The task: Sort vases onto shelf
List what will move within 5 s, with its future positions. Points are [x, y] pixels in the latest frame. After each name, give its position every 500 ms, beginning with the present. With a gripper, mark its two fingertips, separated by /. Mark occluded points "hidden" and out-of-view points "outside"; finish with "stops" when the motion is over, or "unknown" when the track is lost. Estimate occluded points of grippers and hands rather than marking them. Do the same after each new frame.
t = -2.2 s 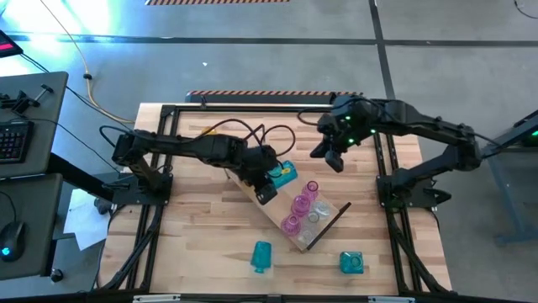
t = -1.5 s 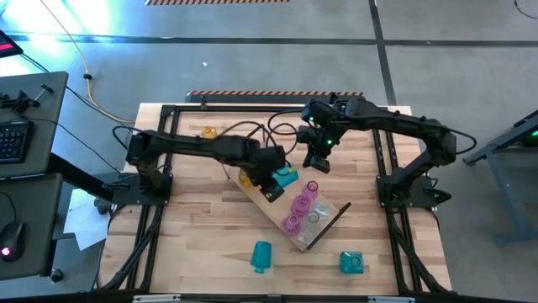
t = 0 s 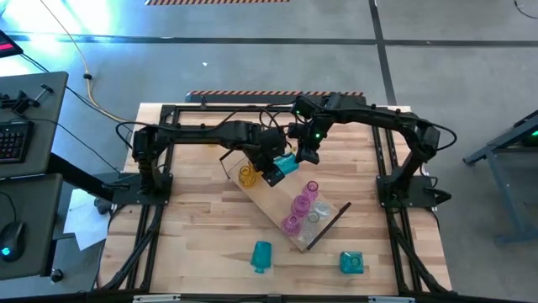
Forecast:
robot's left gripper: [272, 174]/[275, 179] [271, 175]/[274, 179] [270, 178]/[273, 182] [270, 184]/[273, 188] [270, 187]/[273, 191] [270, 183]/[273, 188] [267, 184]/[269, 189] [264, 178]/[265, 183] [265, 176]/[266, 181] [268, 171]/[269, 177] [271, 170]/[271, 175]
robot's right gripper: [295, 163]/[295, 163] [294, 168]/[294, 168] [297, 164]/[297, 164] [298, 163]/[298, 163] [298, 167]/[298, 167] [294, 175]/[294, 175] [294, 175]/[294, 175] [296, 175]/[296, 175] [299, 169]/[299, 169] [298, 164]/[298, 164] [317, 136]/[317, 136]

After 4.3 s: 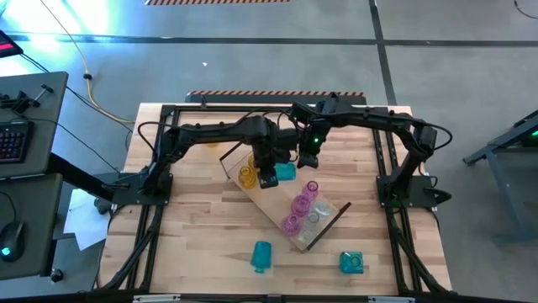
teal glass vase: [282, 172] [287, 168] [288, 166] [286, 176] [284, 186] [273, 194] [249, 200] [233, 210] [224, 222] [215, 235] [224, 228]
robot's left gripper: [266, 175]/[267, 180] [270, 170]/[271, 176] [272, 165]/[272, 170] [277, 156]/[275, 162] [265, 168]/[262, 174] [263, 197]/[262, 204] [238, 210]/[240, 217] [201, 214]/[204, 221] [188, 233]/[188, 240] [193, 237]/[193, 245] [197, 237]/[196, 245]
robot's right gripper: [297, 169]/[297, 169] [309, 149]/[309, 149] [325, 134]/[325, 134] [320, 141]/[320, 141] [319, 142]/[319, 142] [323, 146]/[323, 146] [325, 147]/[325, 147] [282, 177]/[282, 177] [232, 232]/[232, 232] [241, 248]/[241, 248] [244, 246]/[244, 246]

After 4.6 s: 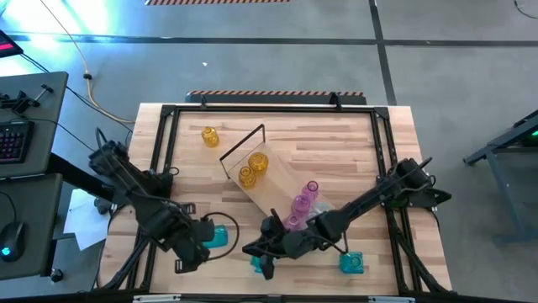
teal glass vase: [213, 237] [227, 226] [241, 214] [248, 211] [250, 213] [255, 208] stops
robot's left gripper: [194, 238]/[194, 245] [200, 231]/[199, 239] [227, 203]/[227, 210] [232, 212]/[233, 219] [237, 215]/[238, 221] [247, 208]/[249, 214] [244, 211]/[246, 217] stops
robot's right gripper: [243, 250]/[243, 250] [245, 241]/[245, 241] [266, 209]/[266, 209] [262, 217]/[262, 217] [267, 214]/[267, 214] [271, 200]/[271, 200] [275, 214]/[275, 214] [267, 226]/[267, 226] [266, 214]/[266, 214] [266, 210]/[266, 210] [268, 208]/[268, 208]

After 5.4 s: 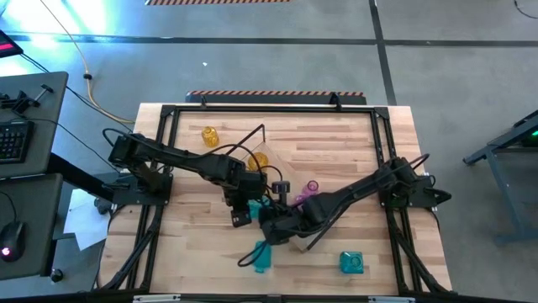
teal glass vase: [258, 206] [250, 205] [252, 202] [230, 210] [203, 232] [199, 232] [204, 229] [215, 224] stops
robot's left gripper: [243, 212]/[244, 218] [231, 208]/[232, 214] [237, 205]/[239, 210] [213, 210]/[214, 216] [184, 225]/[183, 232] [178, 226]/[177, 232] [186, 225]/[185, 233] [215, 208]/[216, 216] [210, 212]/[215, 217] [207, 223]/[209, 231] [212, 224]/[213, 236]
robot's right gripper: [266, 206]/[266, 206] [260, 202]/[260, 202] [263, 198]/[263, 198] [266, 204]/[266, 204] [267, 205]/[267, 205] [270, 207]/[270, 207] [271, 207]/[271, 207] [271, 208]/[271, 208] [282, 195]/[282, 195] [316, 168]/[316, 168] [335, 159]/[335, 159]

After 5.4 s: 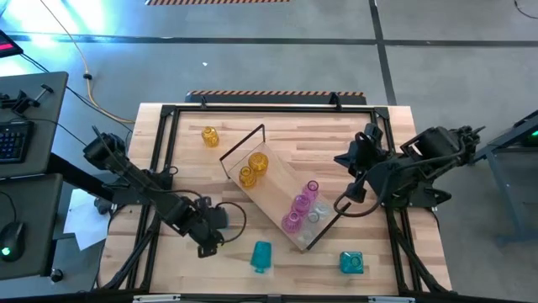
teal glass vase: hidden [218, 218] [218, 218] [218, 219] [219, 218] [219, 218] [219, 218] [217, 219] [217, 219] [218, 222] [234, 216]
robot's left gripper: [216, 223]/[217, 237] [213, 220]/[211, 234] [214, 212]/[207, 225] [216, 213]/[209, 224] [213, 212]/[207, 222] [217, 213]/[211, 224] [217, 216]/[212, 226] [213, 217]/[209, 228] [214, 219]/[210, 228] [213, 225]/[213, 226] [227, 214]/[227, 215]

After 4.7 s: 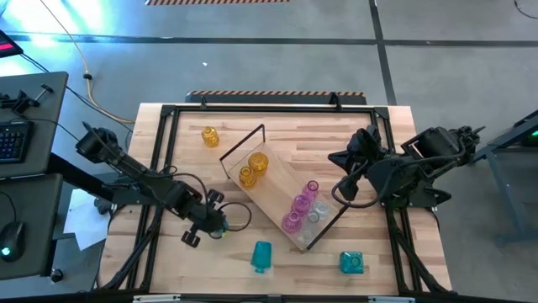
teal glass vase: [219, 223] [242, 213] [254, 204] [263, 197] [272, 193] [281, 188] [282, 182] stops
robot's left gripper: [215, 224]/[215, 225] [235, 211]/[234, 212] [254, 205]/[254, 205] [256, 196]/[256, 196] [265, 191]/[265, 191] [276, 184]/[275, 184] [276, 176]/[276, 176] [280, 174]/[278, 176] [282, 173]/[280, 175] [285, 175]/[283, 178] [286, 172]/[285, 174]

